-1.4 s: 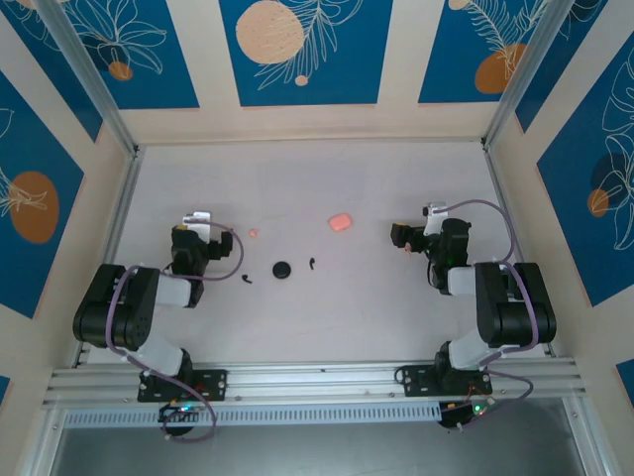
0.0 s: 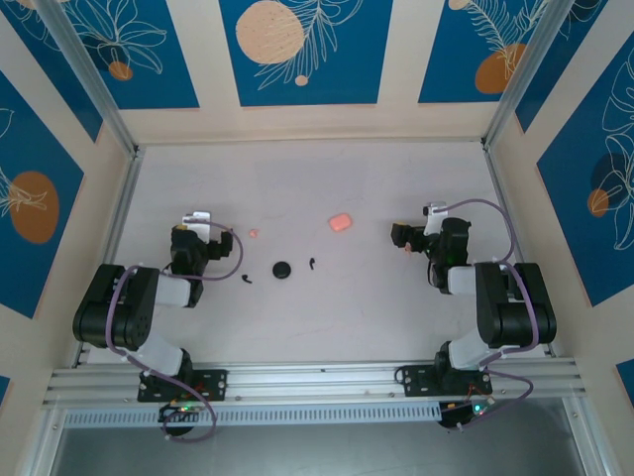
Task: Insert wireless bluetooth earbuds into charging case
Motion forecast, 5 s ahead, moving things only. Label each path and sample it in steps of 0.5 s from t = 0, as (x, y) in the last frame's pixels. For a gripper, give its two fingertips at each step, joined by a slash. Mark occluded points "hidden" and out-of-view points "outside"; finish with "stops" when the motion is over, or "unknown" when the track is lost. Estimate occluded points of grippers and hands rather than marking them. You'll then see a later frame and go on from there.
pink charging case: (340, 222) (340, 222) (340, 222) (340, 222) (340, 222) (340, 222) hidden hidden hidden hidden (311, 221)
robot's left gripper: (189, 225)/(223, 226) (185, 191)/(215, 192) (213, 230)/(238, 230) (222, 251)/(246, 250) (224, 252)/(247, 251) (224, 253)/(248, 252) (225, 254)/(248, 253) (226, 251)/(249, 250) (258, 230)/(273, 237) (293, 227)/(304, 240) (307, 225)/(319, 240)
robot's right gripper: (405, 222)/(436, 223) (414, 179)/(450, 182) (377, 218)/(412, 216) (346, 225)/(372, 219) (339, 232)/(364, 221) (337, 229)/(360, 217) (338, 230)/(359, 219) (339, 226)/(355, 217) (331, 206)/(348, 203) (325, 207)/(337, 212) (311, 214)/(322, 219)

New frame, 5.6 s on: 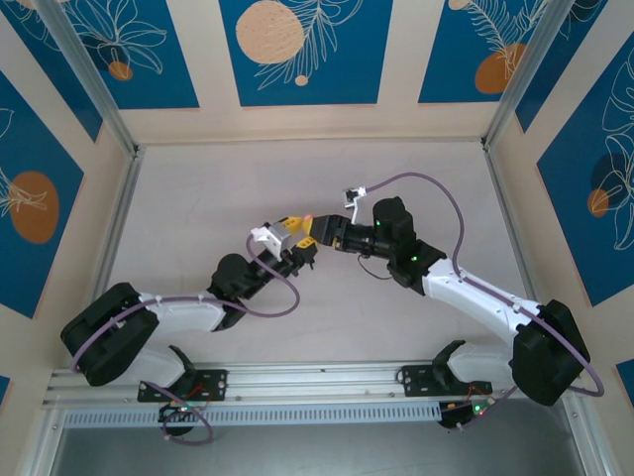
pink charging case: (309, 224) (307, 226) (316, 240) (327, 257) (330, 254) (328, 246) (327, 244) (329, 244) (326, 252) (323, 258) (322, 261)
robot's left gripper: (305, 220)/(317, 231) (313, 225)/(317, 229) (318, 237)/(321, 243) (329, 253)/(330, 260) (331, 252)/(332, 258) (330, 244)/(331, 250) (327, 238)/(329, 248) (324, 236)/(328, 253) (319, 240)/(322, 262) (316, 255)/(317, 275) (316, 257)/(317, 272)
robot's right gripper: (310, 219)/(320, 224) (308, 221)/(321, 225) (339, 225)/(353, 213) (348, 261)/(349, 242) (341, 262)/(339, 246) (337, 254)/(336, 248) (338, 249)/(337, 244) (340, 247)/(340, 242) (341, 255)/(341, 249) (337, 258)/(336, 252) (336, 260)/(335, 255)

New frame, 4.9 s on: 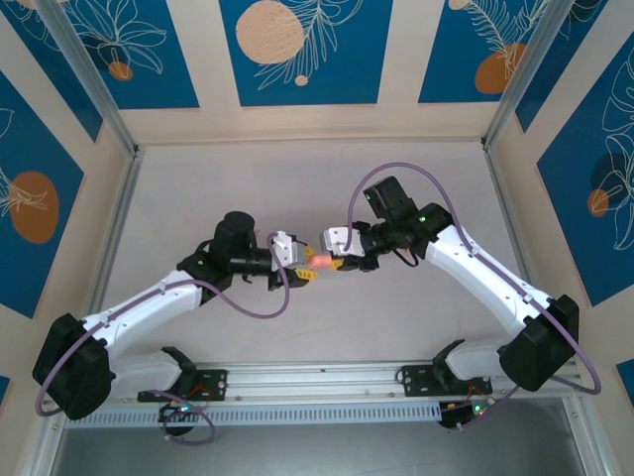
pink charging case: (322, 261) (321, 260) (321, 258) (316, 251) (311, 243) (289, 232) (241, 215) (219, 210) (213, 214) stops
robot's left gripper: (316, 257)/(317, 272) (316, 258)/(317, 266) (317, 257)/(317, 263) (314, 253)/(315, 258) (315, 256)/(316, 262) (287, 227)/(289, 231) (236, 212)/(240, 213) (213, 218)/(217, 218) stops
robot's right gripper: (336, 260)/(335, 254) (336, 260)/(335, 254) (335, 260)/(334, 246) (340, 246)/(341, 232) (341, 232)/(343, 219) (336, 214)/(342, 203) (297, 204)/(306, 198) (272, 228)/(275, 214) (264, 232)/(262, 216) (252, 243)/(249, 227) (257, 241)/(255, 230)

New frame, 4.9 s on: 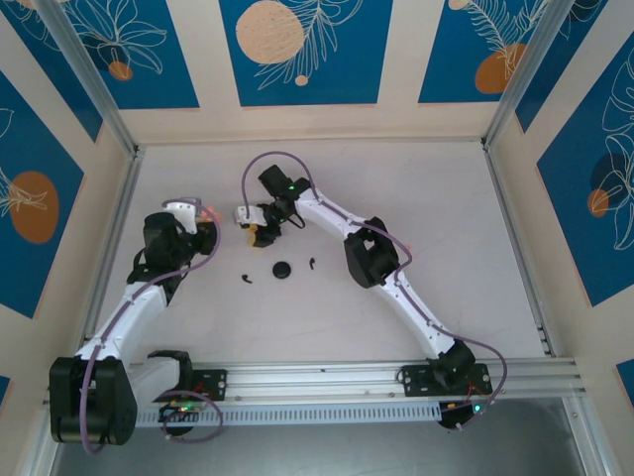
pink charging case: (209, 216) (209, 216) (209, 217) (209, 217) (209, 218) (209, 219) (212, 220) (225, 223) (243, 224) (276, 227) (307, 233)
robot's left gripper: (209, 221)/(214, 221) (209, 222)/(214, 222) (210, 224)/(214, 224) (209, 223)/(213, 223) (209, 224)/(213, 224) (209, 224)/(213, 224) (211, 226)/(215, 226) (226, 228)/(230, 229) (244, 227)/(249, 228) (280, 233)/(283, 235) (308, 238)/(311, 242)
robot's right gripper: (255, 242)/(252, 229) (262, 241)/(261, 232) (281, 241)/(281, 234) (266, 245)/(267, 232) (260, 244)/(262, 230) (260, 240)/(261, 232) (278, 248)/(279, 241) (311, 252)/(314, 246) (334, 257)/(339, 252) (345, 258)/(350, 253) (342, 236)/(348, 230)

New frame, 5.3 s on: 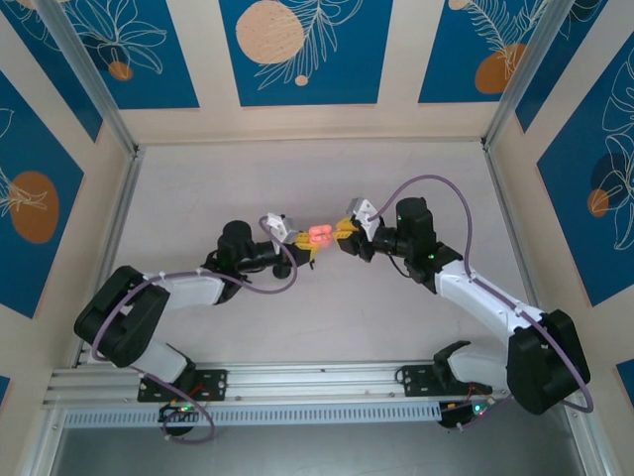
pink charging case: (320, 236) (321, 234) (319, 234) (318, 234) (317, 232) (315, 230) (317, 229) (318, 227) (319, 226) stops
pink earbud: (331, 235) (325, 229) (327, 230) (322, 229) (310, 228) (310, 226) (312, 228) (314, 226) stops
robot's right gripper: (338, 230)/(342, 223) (327, 224)/(331, 216) (333, 231)/(337, 224) (327, 223)/(331, 216) (311, 224)/(314, 216) (310, 225)/(313, 217) (314, 232)/(318, 220) (314, 230)/(319, 217) (315, 226)/(321, 212) (316, 224)/(322, 210) (325, 203)/(334, 197)

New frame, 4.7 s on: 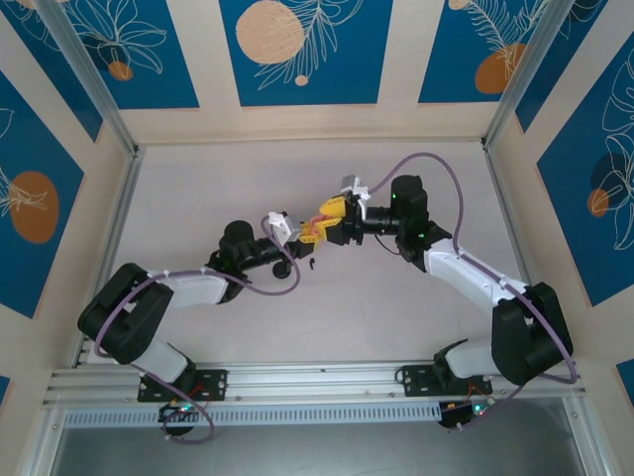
pink earbud: (316, 221) (312, 221) stops
robot's left gripper: (319, 230)/(321, 235) (313, 226)/(315, 230) stops
robot's right gripper: (318, 219)/(324, 205) (331, 203)/(342, 203) (316, 218)/(324, 221) (311, 222)/(318, 225) (309, 223)/(315, 226) (311, 225)/(312, 225) (311, 223)/(312, 223) (311, 222)/(311, 222) (312, 224)/(313, 224) stops

